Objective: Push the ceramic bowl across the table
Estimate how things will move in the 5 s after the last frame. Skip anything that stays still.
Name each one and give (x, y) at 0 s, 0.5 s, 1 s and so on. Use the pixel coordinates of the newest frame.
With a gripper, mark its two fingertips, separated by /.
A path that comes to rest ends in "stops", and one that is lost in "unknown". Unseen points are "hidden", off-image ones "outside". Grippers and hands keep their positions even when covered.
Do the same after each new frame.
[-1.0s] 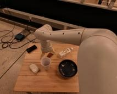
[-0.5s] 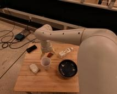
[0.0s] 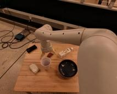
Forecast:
black ceramic bowl: (68, 69) (68, 69) (68, 69) (68, 69) (68, 69) (68, 69) (68, 69) (68, 69) (69, 69) (71, 69) (74, 70)
robot's right gripper: (42, 60)/(55, 56) (42, 60)/(55, 56) (42, 60)/(55, 56) (42, 60)/(55, 56) (43, 60)/(56, 57) (51, 65)/(64, 64) (57, 69)/(69, 70) (59, 69)/(72, 71) (63, 69)/(75, 72) (67, 69)/(78, 72) (70, 70)/(82, 72)

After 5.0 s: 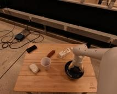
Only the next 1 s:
black ceramic bowl: (74, 70) (77, 71) (78, 71)
robot's right gripper: (70, 70)/(82, 72) (72, 71)/(85, 73) (74, 72)/(87, 75)

